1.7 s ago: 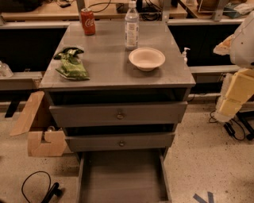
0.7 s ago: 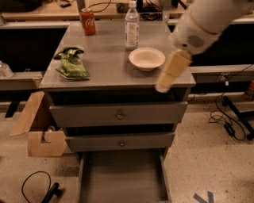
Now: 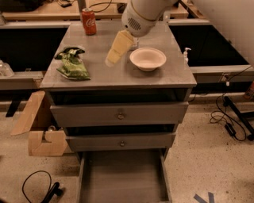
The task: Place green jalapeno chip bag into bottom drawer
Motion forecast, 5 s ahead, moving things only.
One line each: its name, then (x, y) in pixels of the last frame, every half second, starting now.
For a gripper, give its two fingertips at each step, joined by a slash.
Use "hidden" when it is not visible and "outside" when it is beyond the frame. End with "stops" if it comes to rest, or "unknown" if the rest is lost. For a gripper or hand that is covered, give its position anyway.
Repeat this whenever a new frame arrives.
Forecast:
green jalapeno chip bag: (71, 64) (71, 64) (71, 64) (71, 64) (71, 64) (71, 64) (71, 64) (76, 62) (80, 58) (85, 56) (96, 56)
robot gripper: (109, 64)/(128, 26) (102, 63)/(125, 27) (96, 63)/(121, 27) (83, 57)/(117, 31) (67, 55)/(105, 35) (59, 59)/(97, 42) (59, 72)/(93, 58) (66, 71)/(91, 57) (73, 66)/(90, 54) (77, 64)/(95, 52) (87, 63)/(107, 52)

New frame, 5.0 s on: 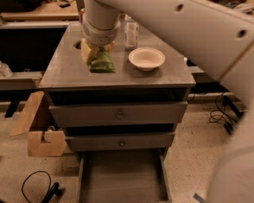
green jalapeno chip bag: (96, 56) (105, 85) (114, 115) (118, 145) (120, 147) (125, 147) (137, 149) (139, 157) (139, 167) (139, 174) (139, 175)
robot gripper: (87, 63)/(107, 52) (94, 89)/(110, 82) (102, 115)/(112, 112) (106, 144)/(117, 142) (108, 145)/(118, 143) (114, 145)/(123, 145) (127, 146)/(134, 149) (130, 154)/(137, 158) (131, 164)/(137, 167) (131, 171)/(137, 175) (131, 172)/(137, 176)

